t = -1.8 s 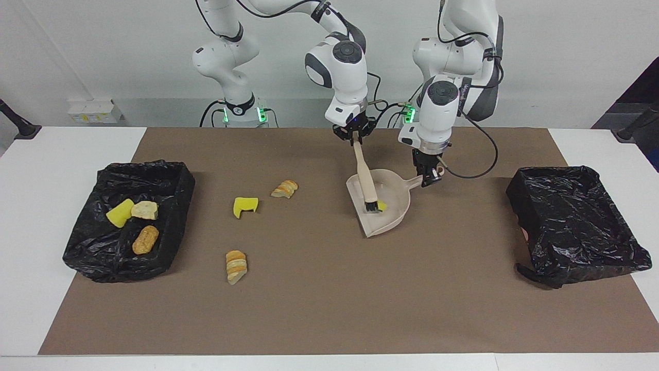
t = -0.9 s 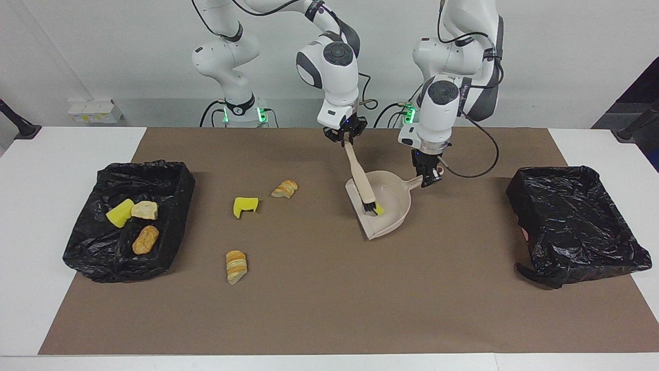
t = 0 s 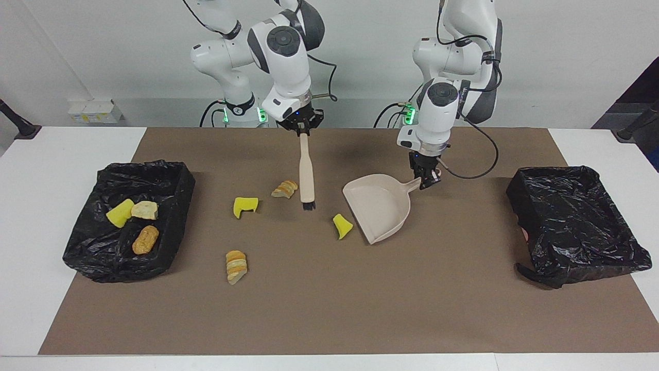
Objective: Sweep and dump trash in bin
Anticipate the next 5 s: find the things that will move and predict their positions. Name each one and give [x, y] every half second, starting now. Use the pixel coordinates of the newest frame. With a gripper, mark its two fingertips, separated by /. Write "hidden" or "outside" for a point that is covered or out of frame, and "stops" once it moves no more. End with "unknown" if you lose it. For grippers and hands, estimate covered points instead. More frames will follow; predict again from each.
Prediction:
beige hand brush: [306, 170] [286, 176] [224, 175] [220, 171] [260, 184] [292, 198] [317, 203] [331, 191] [344, 178] [303, 175] [279, 169]
small yellow-green sponge piece: [342, 226] [345, 227] [345, 227] [345, 227] [345, 227] [345, 227] [348, 225] [368, 215] [390, 205] stops
notched yellow-green sponge piece: [245, 206] [245, 206] [245, 206] [245, 206] [274, 216] [303, 223] [329, 223] [358, 220] [388, 217] stops
robot's right gripper: [299, 135]/[306, 135] [258, 145]/[266, 145] [229, 143]/[236, 145] [240, 140]/[246, 142] [277, 151]/[284, 153] [300, 169]/[307, 170] [326, 168]/[333, 169] [347, 158]/[354, 157] [342, 144]/[350, 144] [306, 143]/[313, 143] [287, 140]/[294, 142]

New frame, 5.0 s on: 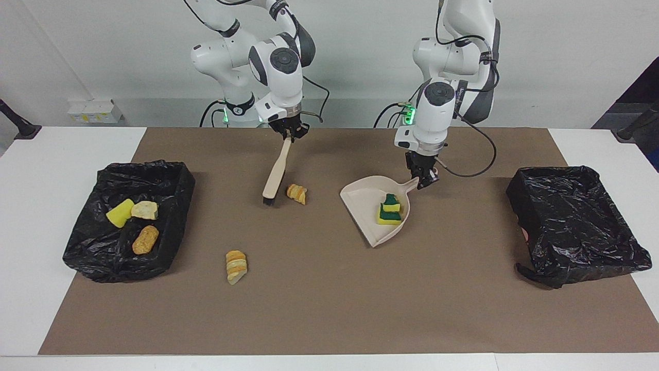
beige hand brush: [278, 169] [291, 175] [323, 180] [352, 170] [343, 175] [314, 190] [262, 221] [225, 246] [238, 250] [281, 237] [330, 212]
small croissant piece: [297, 193] [301, 195] [334, 203] [364, 204] [366, 209] [366, 215] [366, 215] [366, 215] [366, 215] [366, 214] [368, 209]
large striped croissant piece: [236, 266] [236, 266] [236, 266] [236, 266] [236, 266] [236, 266] [236, 266] [236, 266] [253, 259] [290, 243] [338, 219]
robot's right gripper: [286, 139]/[293, 141] [298, 145]/[304, 146] [326, 154]/[333, 154] [346, 141]/[352, 140] [331, 143]/[338, 142] [305, 158]/[312, 157] [262, 185]/[270, 184] [209, 211]/[218, 210] [214, 220]/[223, 218] [261, 204]/[269, 202] [318, 179]/[325, 177]

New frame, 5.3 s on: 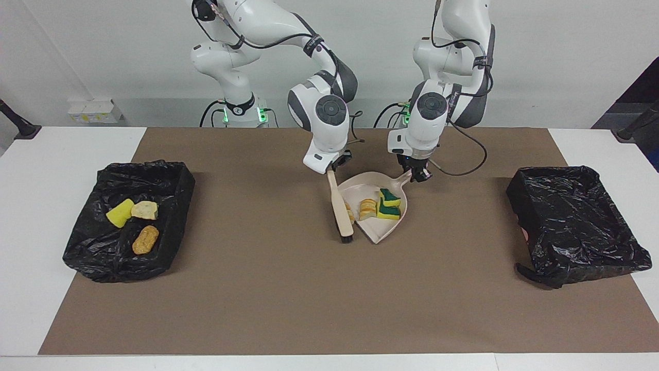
beige hand brush: [340, 204] [350, 189] [347, 174] [346, 170] [342, 160] [351, 148] [356, 148] [353, 151] stops
beige dustpan: [373, 204] [373, 204] [374, 205] [383, 208] [409, 216] [483, 208] [556, 199] [599, 199] [622, 199] [635, 203] [643, 207]
small yellow-green sponge piece: [389, 198] [390, 197] [391, 197] [399, 199] [424, 206] [488, 196] [561, 186] [616, 186] [642, 188] [631, 195] [607, 218]
notched yellow-green sponge piece: [388, 211] [389, 211] [390, 211] [400, 213] [428, 219] [498, 211] [574, 201] [623, 201] [646, 204] [633, 211] [609, 229]
small croissant piece: [368, 208] [369, 207] [370, 206] [379, 209] [406, 218] [479, 213] [551, 204] [589, 204] [605, 205] [589, 212] [580, 215]
large striped croissant piece: [346, 212] [357, 202] [361, 197] [370, 200] [392, 210] [461, 207] [531, 196] [566, 193] [584, 193] [575, 200] [568, 204]
robot's left gripper: [406, 175]/[412, 181] [406, 174]/[412, 180] [406, 175]/[412, 181] [413, 178]/[419, 183] [430, 179]/[438, 184] [487, 164]/[497, 168] [558, 154]/[569, 158] [633, 151]/[646, 155] outside outside outside
robot's right gripper: [325, 172]/[332, 171] [336, 147]/[343, 145] [333, 140]/[340, 138] [339, 130]/[346, 128] [334, 128]/[341, 127] [345, 117]/[352, 117] [352, 121]/[358, 121] [347, 125]/[353, 125] [346, 127]/[352, 127] [344, 127]/[358, 127] [337, 133]/[353, 134]

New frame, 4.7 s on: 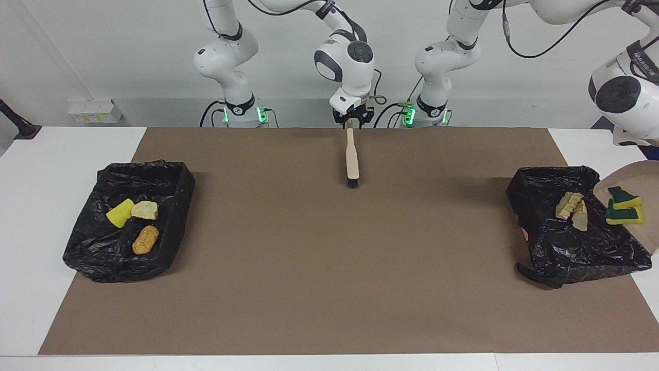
beige dustpan: [640, 204] [644, 208] [646, 207] [608, 210] [558, 214] [433, 224] [370, 237] [352, 239] [337, 238] stops
small yellow-green sponge piece: [624, 199] [599, 227] [595, 232] hidden hidden [595, 233] stops
notched yellow-green sponge piece: [624, 214] [602, 236] [584, 249] stops
robot's left gripper: outside outside outside [631, 155]/[648, 159] [523, 169]/[537, 170] [417, 176]/[428, 177] [355, 194]/[365, 195] [339, 194]/[348, 195] [335, 197]/[344, 198] [340, 197]/[368, 198] [387, 194]/[418, 194]
robot's right gripper: [344, 128]/[359, 128] [323, 133]/[342, 134] [257, 131]/[288, 133] [211, 125]/[246, 129] [187, 114]/[224, 120] [175, 123]/[214, 128] [178, 124]/[216, 130] [184, 123]/[221, 127] [184, 125]/[222, 128] [185, 125]/[223, 127] [178, 126]/[216, 128]

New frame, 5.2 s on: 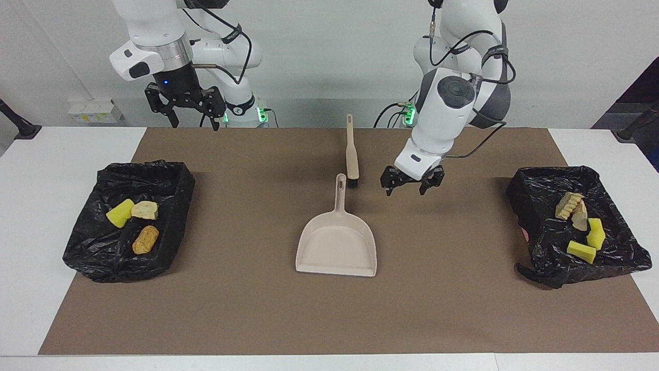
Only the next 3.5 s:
robot's left gripper: [405, 186]/[436, 186] [444, 167]/[474, 170] [479, 160]/[508, 164] [515, 154]/[547, 155] [525, 126]/[561, 128] [521, 122]/[557, 124] stops

